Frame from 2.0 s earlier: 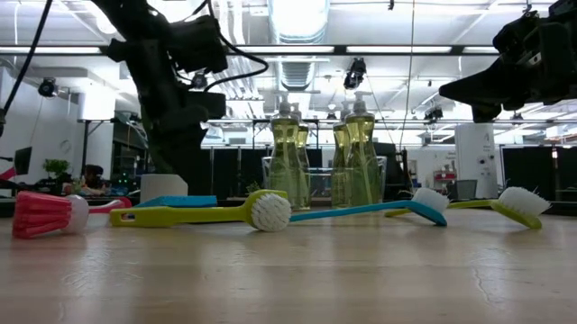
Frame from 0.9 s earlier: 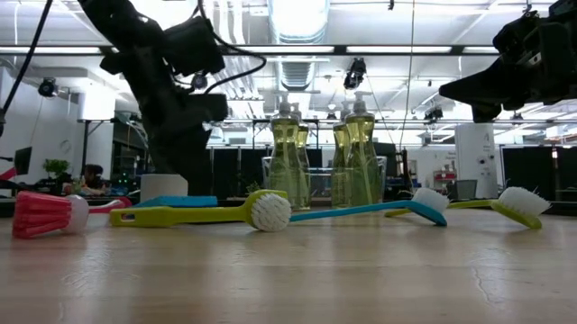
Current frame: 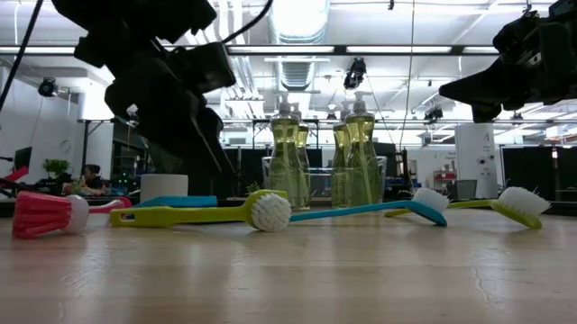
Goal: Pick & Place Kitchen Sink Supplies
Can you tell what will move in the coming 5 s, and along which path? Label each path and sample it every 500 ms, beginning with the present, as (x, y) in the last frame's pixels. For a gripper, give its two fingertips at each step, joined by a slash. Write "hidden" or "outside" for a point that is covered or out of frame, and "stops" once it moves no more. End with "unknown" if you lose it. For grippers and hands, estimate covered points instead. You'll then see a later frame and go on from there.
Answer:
green dish brush with round head: (200, 212) (200, 212) (202, 212) (202, 191) (191, 121) hidden hidden hidden hidden hidden hidden
clear plastic container: hidden hidden hidden hidden hidden hidden hidden hidden hidden (1, 83) (5, 95)
robot's left gripper: (230, 175)/(216, 170) (226, 221)/(209, 225) (235, 212)/(229, 214) (238, 198)/(237, 198) (200, 58)/(199, 57) outside outside outside outside outside outside

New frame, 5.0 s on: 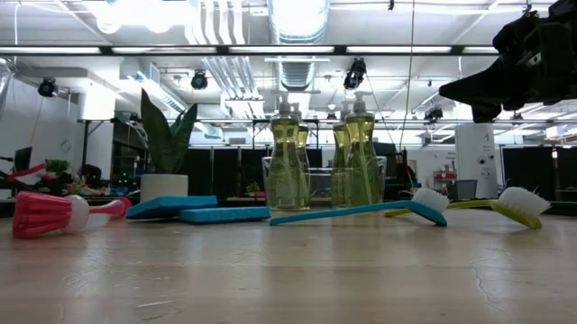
red dish brush: (68, 214) (68, 214) (68, 214) (68, 214) (68, 214) (63, 214) (56, 213) (58, 195) (71, 151) (77, 101) (45, 31)
clear plastic container: (5, 95) (7, 106) (8, 112) stops
robot's left gripper: outside outside outside (107, 39)/(109, 27) (93, 138)/(102, 140) (102, 198)/(122, 198) (90, 211)/(114, 212) (96, 214)/(99, 214) (97, 186)/(99, 187) (92, 104)/(93, 102) outside

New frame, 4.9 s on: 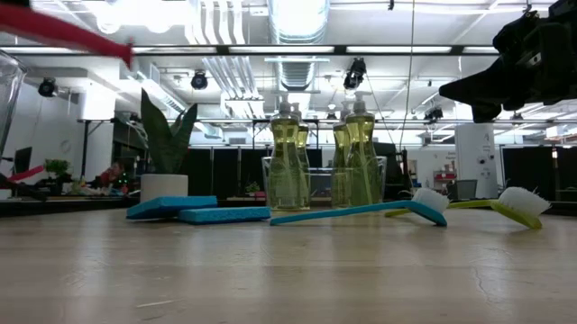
red dish brush: (45, 31) hidden hidden (5, 52) hidden hidden hidden hidden hidden hidden hidden
robot's left gripper: outside outside outside outside outside outside outside outside (236, 53)/(248, 35) (313, 68)/(321, 54) (340, 20)/(349, 5)

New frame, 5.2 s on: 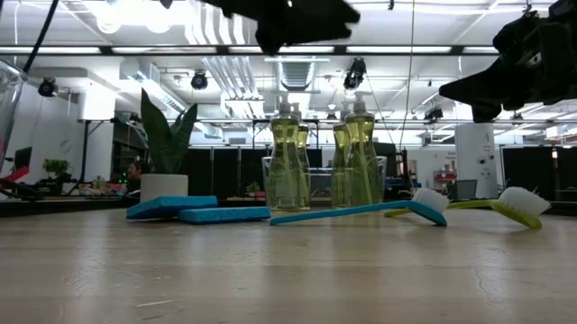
blue dish brush: (361, 209) (361, 209) (361, 209) (361, 209) (360, 208) (362, 205) (361, 193) (348, 131) (252, 36) hidden hidden
robot's left gripper: (347, 36)/(355, 22) (357, 128)/(366, 124) (355, 177)/(365, 178) (368, 202)/(379, 205) (365, 206)/(374, 209) (372, 204)/(374, 204) (371, 191)/(372, 191) (356, 125)/(357, 123) outside outside outside

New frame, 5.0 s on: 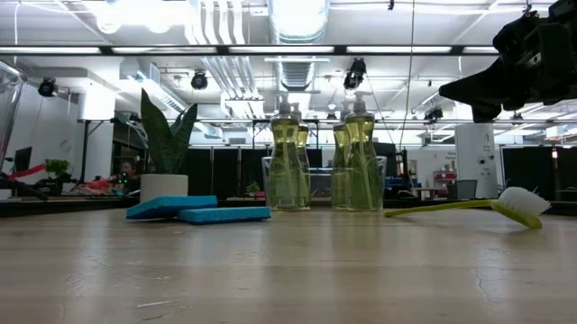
robot's left gripper: outside outside outside outside (306, 23)/(313, 10) (366, 103)/(379, 117) (397, 146)/(412, 165) (415, 160)/(428, 181) (423, 190)/(434, 212) (443, 195)/(452, 219) (452, 204)/(458, 225)

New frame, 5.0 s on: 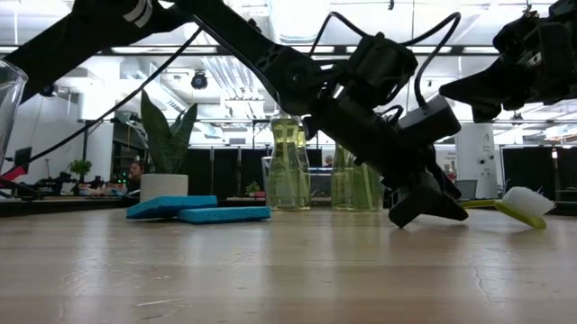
green dish brush with white bristles: (475, 208) (464, 206) (434, 208) (340, 120) (230, 9) hidden hidden hidden hidden hidden hidden
robot's left gripper: (452, 204)/(458, 225) (446, 217)/(448, 223) (422, 227)/(423, 228) (313, 184)/(312, 184) (207, 24)/(204, 21) outside outside outside outside (97, 18)/outside (174, 125)/(185, 123)

